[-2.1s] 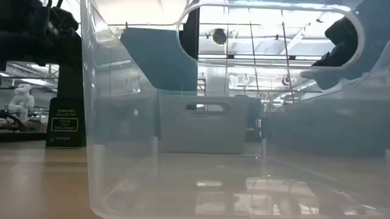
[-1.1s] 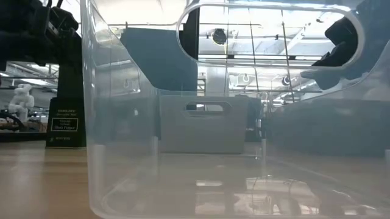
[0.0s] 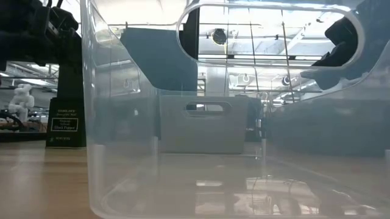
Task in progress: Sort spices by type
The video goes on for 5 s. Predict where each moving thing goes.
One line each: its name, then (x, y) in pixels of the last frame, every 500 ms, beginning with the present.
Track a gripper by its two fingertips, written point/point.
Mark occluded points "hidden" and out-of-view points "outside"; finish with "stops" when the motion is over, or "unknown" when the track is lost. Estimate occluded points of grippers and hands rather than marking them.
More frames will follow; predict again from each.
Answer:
robot's left gripper: (114, 55)/(113, 54) (114, 55)/(113, 54) (114, 51)/(113, 49) (115, 51)/(114, 49) (113, 29)/(112, 27) (114, 14)/(113, 12) (105, 46)/(104, 44) (101, 55)/(94, 49) (79, 73)/(65, 65) (80, 95)/(65, 94) (84, 96)/(71, 95)
robot's right gripper: (302, 74)/(302, 74) (302, 74)/(302, 74) (295, 39)/(295, 39) (287, 26)/(287, 26) (278, 22)/(278, 22) (251, 14)/(250, 18) (233, 20)/(232, 23) (209, 19)/(208, 23) (202, 29)/(200, 36) (203, 30)/(201, 37) (205, 32)/(202, 39)

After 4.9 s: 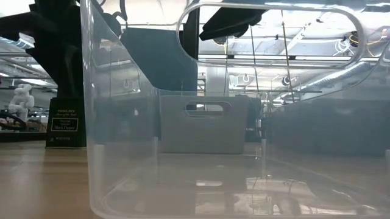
dark green black pepper tin: (67, 123) (67, 123) (67, 123) (67, 123) (68, 123) (76, 122) stops
robot's left gripper: (84, 96)/(70, 95) (85, 96)/(73, 95) (86, 95)/(74, 94) (85, 100)/(74, 100) (84, 103)/(73, 103) (98, 101)/(88, 103) (112, 97)/(104, 98) (138, 84)/(134, 85) (112, 104)/(101, 105) (101, 108)/(86, 110) (97, 121)/(84, 125)

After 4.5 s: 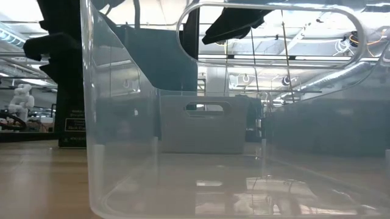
dark green black pepper tin: (77, 123) (75, 123) (73, 123) (68, 123) stops
grey plastic bin with handles: (204, 125) (204, 125) (204, 125) (204, 125) (204, 125) (204, 125) (204, 125) (202, 125) (199, 125) (195, 125) (194, 125)
robot's left gripper: (101, 108)/(86, 110) (97, 121)/(84, 125) (94, 122)/(87, 124) (122, 81)/(117, 82) (182, 52)/(181, 50) (201, 85)/(200, 83) (198, 115)/(197, 114) (198, 119)/(198, 119) (199, 120)/(198, 120) (199, 118)/(197, 120) (205, 86)/(203, 90)
robot's right gripper: (207, 36)/(205, 42) (208, 37)/(205, 43) (208, 37)/(206, 43) (232, 35)/(230, 38) (253, 33)/(252, 38) (257, 51)/(255, 54) (252, 48)/(251, 52) stops

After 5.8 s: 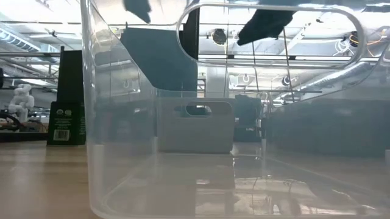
robot's left gripper: (148, 22)/(148, 12) (104, 55)/(103, 46) (103, 46)/(89, 30) (94, 54)/(74, 39) (145, 74)/(145, 70) (188, 96)/(193, 95) (193, 109)/(199, 109) (190, 121)/(196, 122) (190, 122)/(194, 122) (191, 117)/(194, 118) (186, 74)/(188, 72)
robot's right gripper: (238, 37)/(238, 42) (220, 30)/(220, 37) (206, 3)/(209, 16) (188, 16)/(192, 27) (193, 44)/(197, 50) (231, 47)/(234, 52) (243, 42)/(245, 48) (245, 40)/(247, 46) stops

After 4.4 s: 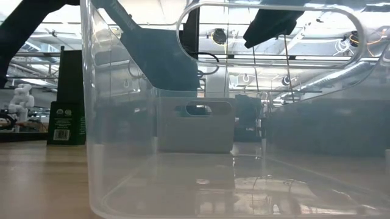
robot's left gripper: (191, 121)/(193, 122) (189, 82)/(192, 81) (175, 43)/(173, 35) (185, 51)/(181, 46) (188, 86)/(184, 84) (193, 97)/(189, 97) (192, 107)/(189, 107) (191, 108)/(190, 107) (193, 107)/(192, 106) (191, 103)/(189, 102) (164, 75)/(162, 72)

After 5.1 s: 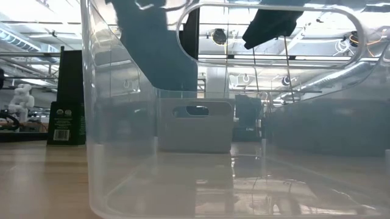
small dark spice container: (267, 126) (267, 126) (267, 126) (267, 126) (267, 126) (267, 126) (266, 112) (254, 89) (233, 67) (226, 61) (224, 61)
robot's left gripper: (152, 72)/(149, 68) (137, 56)/(136, 54) (146, 67)/(144, 64) (152, 62)/(151, 58) (154, 59)/(153, 56) (153, 60)/(152, 57) (154, 59)/(153, 56) (156, 56)/(155, 51) (174, 51)/(174, 46) (205, 61)/(206, 58) (219, 62)/(221, 57)
robot's right gripper: (244, 41)/(246, 47) (239, 66)/(245, 67) (249, 86)/(251, 85) (267, 114)/(262, 110) (274, 121)/(268, 119) (276, 127)/(272, 126) (273, 115)/(270, 114) (256, 86)/(253, 85) (232, 59)/(230, 60) (229, 57)/(228, 59) (227, 54)/(226, 57)

